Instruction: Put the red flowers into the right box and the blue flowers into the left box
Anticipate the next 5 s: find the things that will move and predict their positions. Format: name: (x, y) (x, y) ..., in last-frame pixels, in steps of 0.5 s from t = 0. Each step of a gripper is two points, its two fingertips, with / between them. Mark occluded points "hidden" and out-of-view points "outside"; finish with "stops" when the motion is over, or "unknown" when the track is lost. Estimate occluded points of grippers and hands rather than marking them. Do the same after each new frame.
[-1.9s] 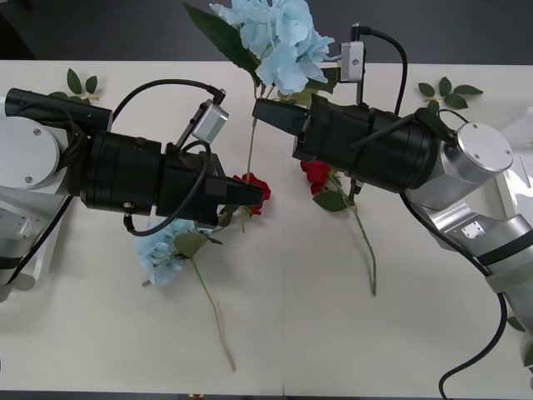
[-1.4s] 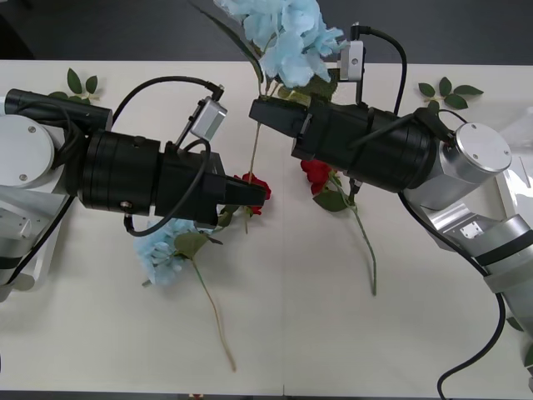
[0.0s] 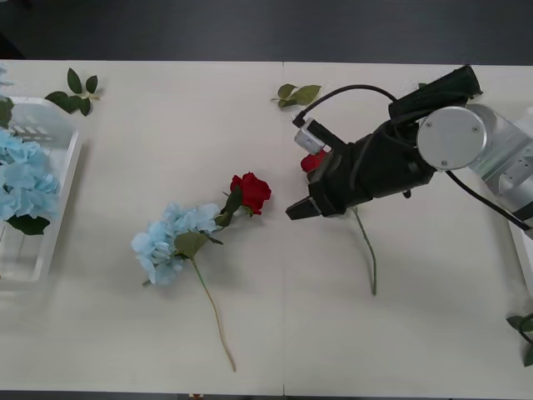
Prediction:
red rose: (336, 202) (336, 202) (336, 202) (336, 202) (336, 200) (336, 199) (405, 168) (521, 118) hidden hidden hidden
robot's left gripper: outside outside outside outside outside (109, 260)/(54, 266) (167, 309)/(110, 320) (212, 295)/(160, 311) (227, 291)/(180, 304) (213, 297)/(184, 305) (198, 300)/(198, 301)
robot's right gripper: (289, 211)/(308, 179) (344, 210)/(368, 177) (347, 212)/(371, 180) (334, 220)/(360, 189) (338, 216)/(349, 201) (341, 207)/(342, 206) (411, 167)/(412, 166) outside outside outside outside

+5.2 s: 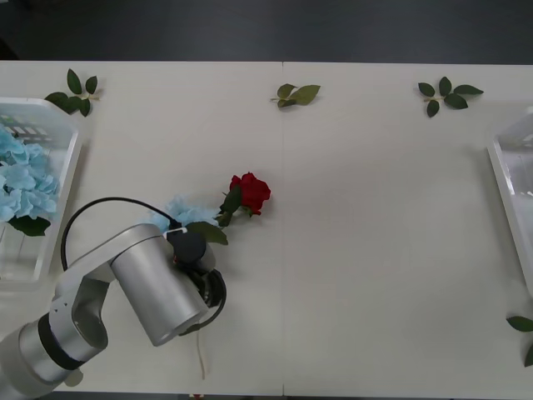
blue hydrangea flower: (186, 258) (123, 205) (60, 152) hidden hidden (22, 167) (33, 168) stops
robot's left gripper: (197, 295)/(197, 295) (151, 273)/(151, 273) (54, 207)/(54, 207) outside outside outside (14, 199)/outside (94, 222)/(66, 192) (167, 241)/(147, 200) (206, 240)/(178, 207) (226, 235)/(197, 206)
robot's right gripper: outside (517, 192)/outside (501, 185)/(519, 162) (479, 193)/(471, 175) (411, 180)/(401, 159) (358, 161)/(360, 137) (351, 176)/(350, 150) (358, 184)/(354, 155) stops

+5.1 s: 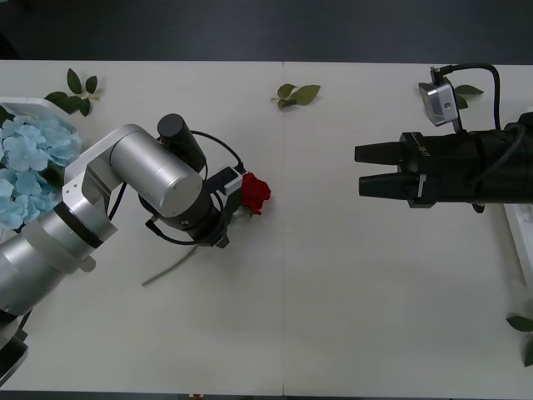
red rose: (226, 216) (226, 216) (226, 216) (226, 217) (231, 195) (238, 169) (244, 149) (249, 135) (255, 120) stops
robot's left gripper: (225, 240)/(196, 211) (224, 250)/(197, 220) (220, 251)/(193, 223) (208, 240)/(206, 237) (219, 227)/(219, 226) (227, 217)/(227, 217) (261, 178)/(261, 178) (267, 173)/(267, 172) stops
robot's right gripper: (358, 182)/(354, 154) (358, 181)/(354, 154) (359, 179)/(354, 152) (359, 179)/(354, 152) (359, 178)/(354, 152) (362, 181)/(356, 156) (372, 212)/(363, 192) (346, 241)/(334, 225) (301, 241)/(295, 224) (256, 244)/(262, 229) (216, 244)/(231, 229)

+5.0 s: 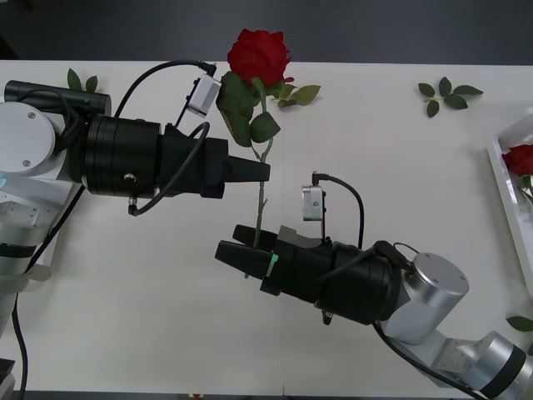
red rose: (256, 117) (256, 117) (257, 119) (257, 125) (283, 121) (394, 116) (513, 88) hidden hidden hidden hidden
robot's left gripper: (267, 172)/(267, 172) (267, 172)/(267, 172) (268, 172)/(267, 172) (271, 173)/(264, 171) (277, 174)/(260, 170) (270, 167)/(253, 164) (205, 187)/(193, 158) (164, 203)/(161, 152) (135, 195)/(141, 143) stops
robot's right gripper: (216, 244)/(231, 229) (210, 237)/(226, 224) (211, 222)/(213, 220) (212, 221)/(213, 221) (229, 215)/(229, 214) (373, 208)/(373, 208) (518, 197)/(519, 197) outside outside outside outside

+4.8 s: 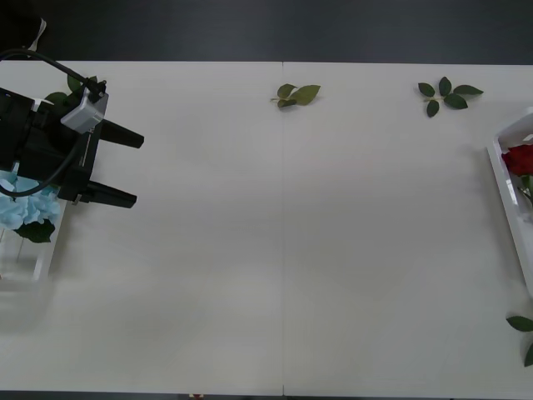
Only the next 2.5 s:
robot's right gripper: outside outside (510, 202)/outside (439, 198)/(447, 179) (373, 194)/(373, 165) (330, 179)/(328, 150)

